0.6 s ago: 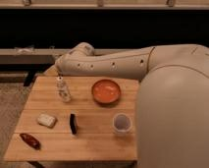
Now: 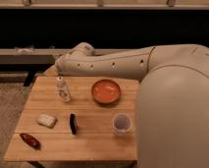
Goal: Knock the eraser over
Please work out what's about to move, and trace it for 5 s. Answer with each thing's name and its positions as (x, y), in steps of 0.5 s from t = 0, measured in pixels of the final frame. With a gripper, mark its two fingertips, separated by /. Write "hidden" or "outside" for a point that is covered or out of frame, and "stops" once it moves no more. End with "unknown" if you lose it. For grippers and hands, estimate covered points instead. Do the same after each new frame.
robot's right gripper: (47, 75)/(66, 62) (47, 75)/(66, 62) (47, 75)/(66, 62) (47, 75)/(66, 62) (47, 75)/(66, 62) (50, 80)/(67, 65) (48, 92)/(62, 74) (53, 102)/(66, 83) (55, 103)/(68, 83) (53, 97)/(67, 78) (53, 110)/(68, 92)

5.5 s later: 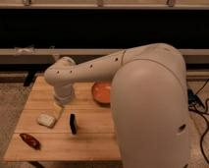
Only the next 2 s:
black eraser: (73, 124) (73, 124) (73, 124) (74, 124) (82, 126)
robot's right gripper: (58, 119)/(73, 102) (62, 122)/(78, 104) (63, 124)/(78, 106) (66, 124)/(80, 106) (75, 122)/(90, 105)

